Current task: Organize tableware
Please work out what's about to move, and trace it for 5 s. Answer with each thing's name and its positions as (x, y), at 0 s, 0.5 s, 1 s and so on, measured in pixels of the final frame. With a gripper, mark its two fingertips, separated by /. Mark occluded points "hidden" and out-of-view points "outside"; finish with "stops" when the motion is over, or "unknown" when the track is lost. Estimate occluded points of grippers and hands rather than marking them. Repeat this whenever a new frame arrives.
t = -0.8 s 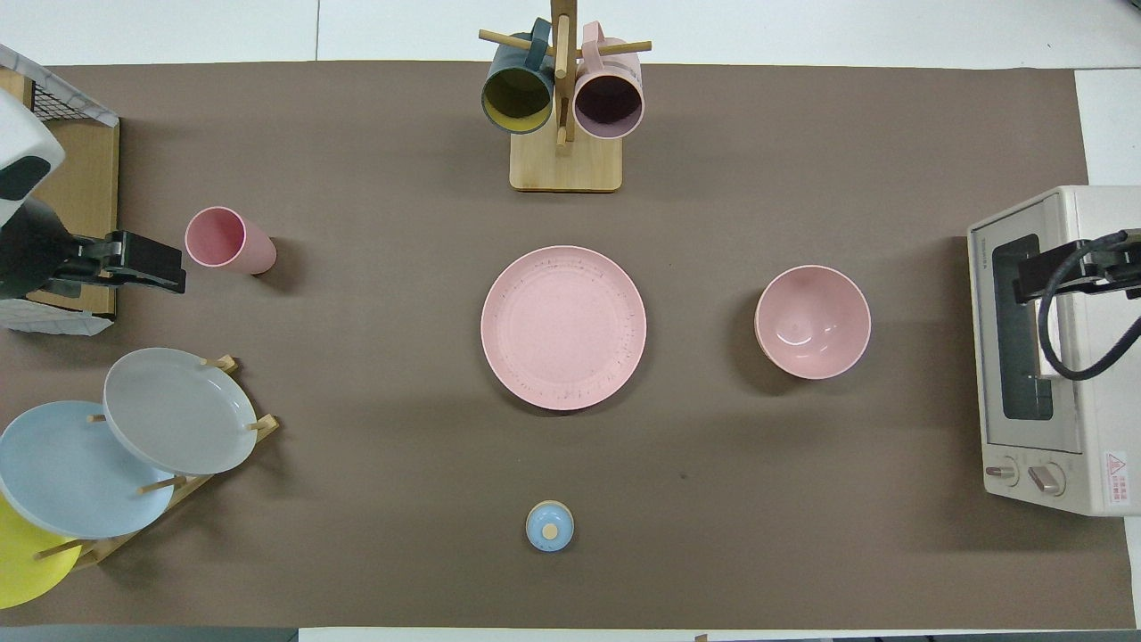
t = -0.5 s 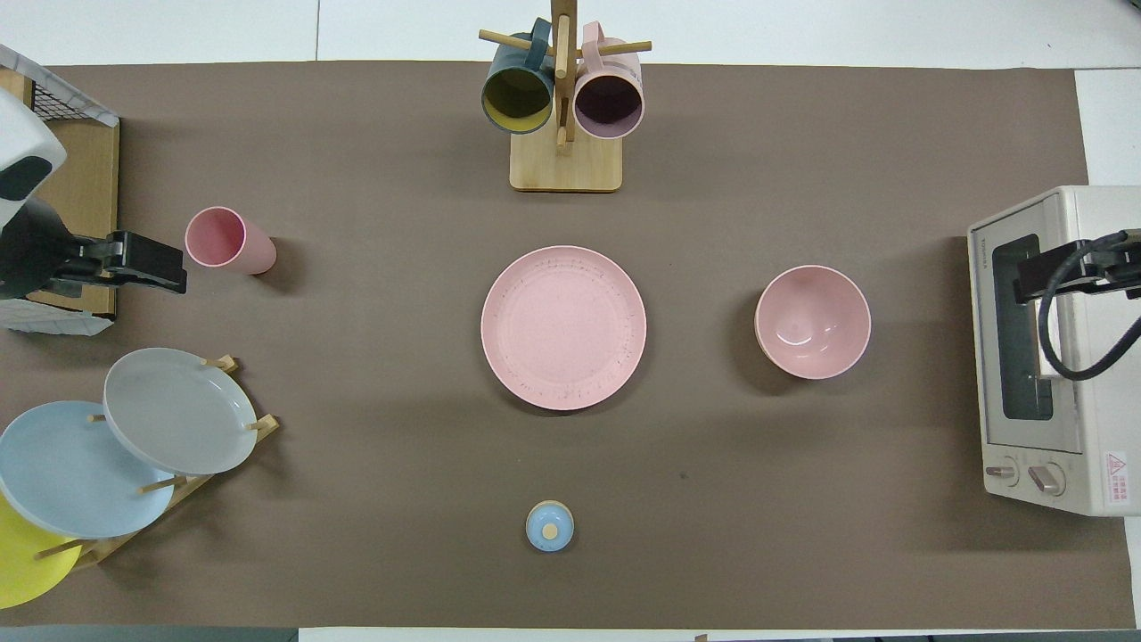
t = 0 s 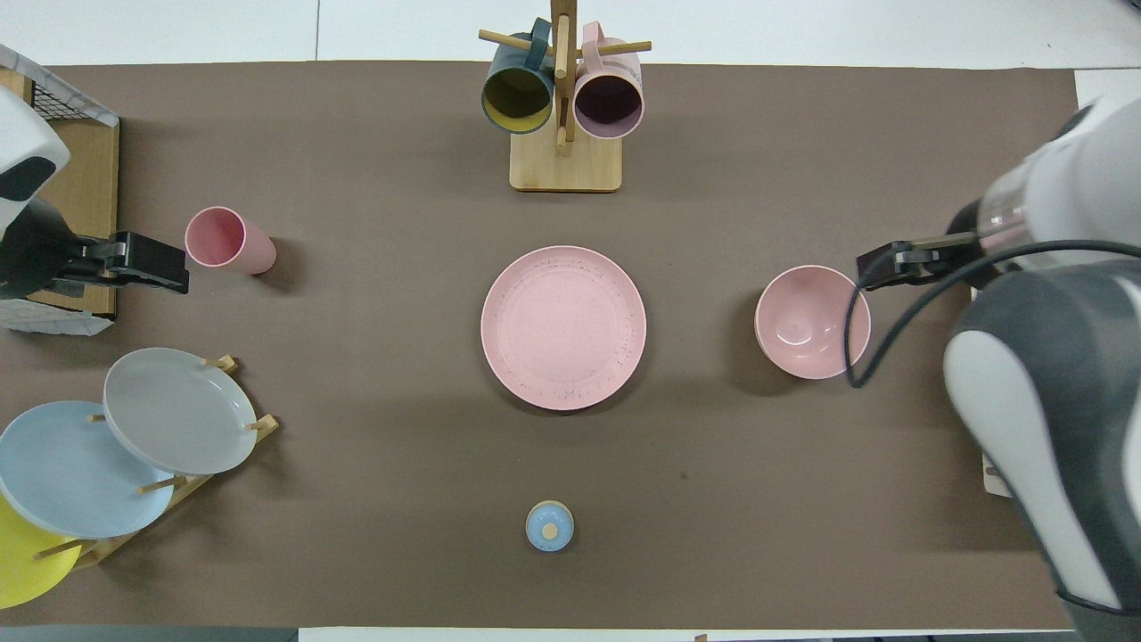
pink bowl: (813, 321) (813, 321) (813, 321) (813, 321) hidden (626, 318) (563, 341) stops
pink handleless cup: (230, 241) (230, 241) (230, 241) (230, 241) (230, 241) (230, 241) (230, 241) (230, 240) (220, 233) (265, 227) (417, 260)
robot's left gripper: (177, 280)/(78, 284) (178, 280)/(79, 284) (180, 280)/(81, 284) (180, 277)/(81, 281) (181, 263)/(83, 267) (270, 220)/(198, 226) (274, 220)/(206, 227) (277, 236)/(227, 241) (257, 238)/(253, 239) (266, 199)/(262, 201) (529, 259)/(525, 261)
robot's right gripper: (964, 269)/(872, 278) (820, 292)/(749, 298) (782, 325)/(724, 331) (755, 335)/(749, 336) (664, 316)/(660, 316) (513, 328)/(509, 328) (511, 337)/(508, 337) (526, 332)/(498, 331) (745, 237)/(657, 235) (1002, 277)/(897, 282) (1028, 284)/(929, 292)

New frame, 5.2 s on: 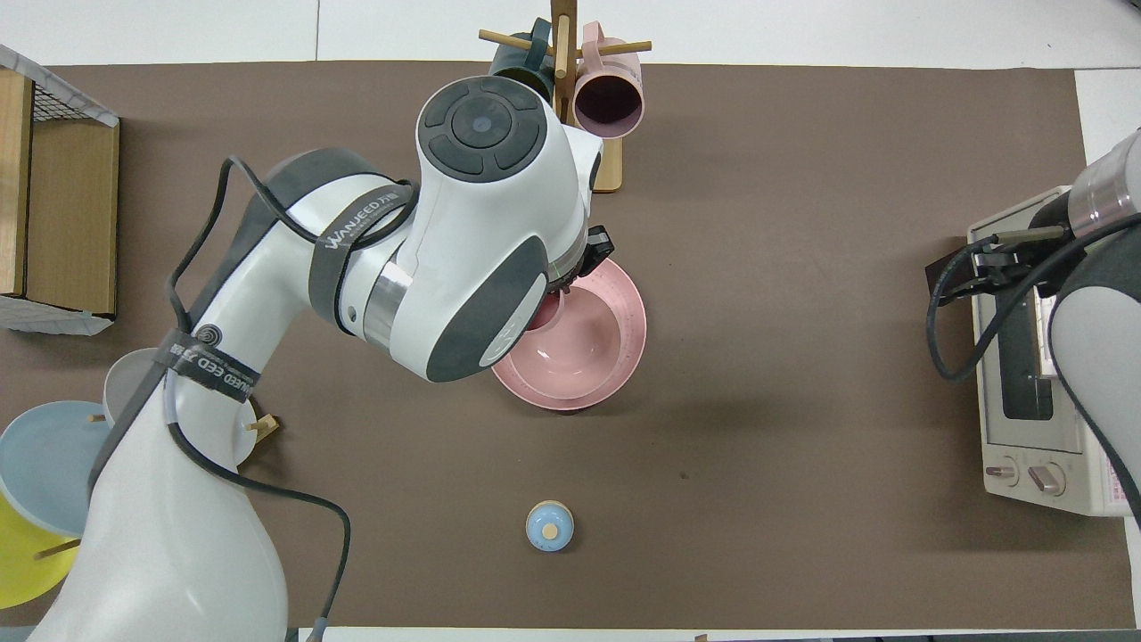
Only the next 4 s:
pink handleless cup: (531, 300) hidden hidden hidden (563, 335) stops
robot's left gripper: (559, 282)/(556, 284) (577, 307)/(574, 308) (584, 320)/(581, 321) (592, 301)/(550, 321) (400, 242)/(315, 278) (186, 281)/(91, 298) (176, 286)/(79, 293) (135, 284)/(37, 294) (137, 284)/(39, 293)
robot's right gripper: (1038, 284)/(939, 293) (1060, 291)/(958, 301) (1080, 292)/(981, 302) (1080, 295)/(981, 304) (1070, 295)/(971, 306) (1069, 295)/(970, 306) (1076, 294)/(977, 304) stops

